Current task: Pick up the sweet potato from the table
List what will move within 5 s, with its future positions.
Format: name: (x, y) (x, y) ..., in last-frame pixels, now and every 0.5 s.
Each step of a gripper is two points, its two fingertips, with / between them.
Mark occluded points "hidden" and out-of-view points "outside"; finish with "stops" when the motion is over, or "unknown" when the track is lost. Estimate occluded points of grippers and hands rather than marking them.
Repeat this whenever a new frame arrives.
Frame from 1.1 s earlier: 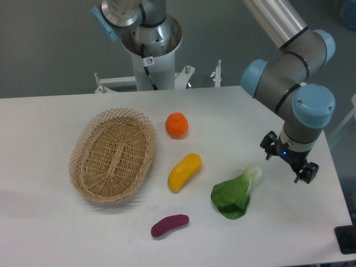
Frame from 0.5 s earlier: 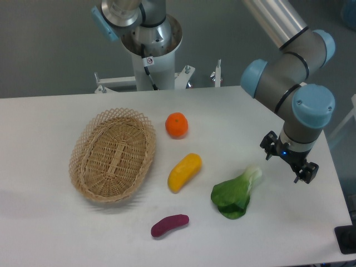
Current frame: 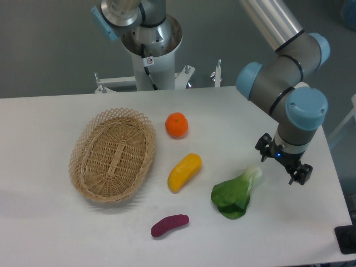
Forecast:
purple sweet potato: (170, 225) (170, 225) (170, 225) (170, 225) (170, 225) (170, 225) (171, 226) (173, 228) (189, 222) (217, 210) (246, 198)
gripper: (292, 180)/(266, 160) (269, 193)/(244, 172) (241, 210)/(216, 190) (223, 221)/(200, 199) (202, 229)/(181, 206) (187, 234)/(168, 211) (178, 235)/(166, 220) (175, 231)/(169, 225) (187, 228)/(181, 222) (213, 211)/(206, 205) (252, 199)/(244, 192)

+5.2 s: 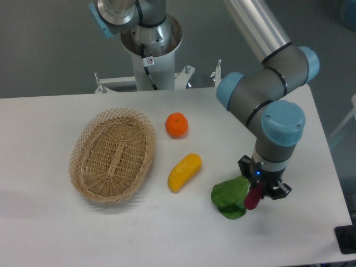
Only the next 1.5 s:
purple sweet potato: (258, 193) (280, 184) (292, 180) (295, 180)
gripper: (263, 195)/(255, 188) (286, 185)/(277, 180) (299, 182)/(289, 177) (300, 182)/(291, 176)

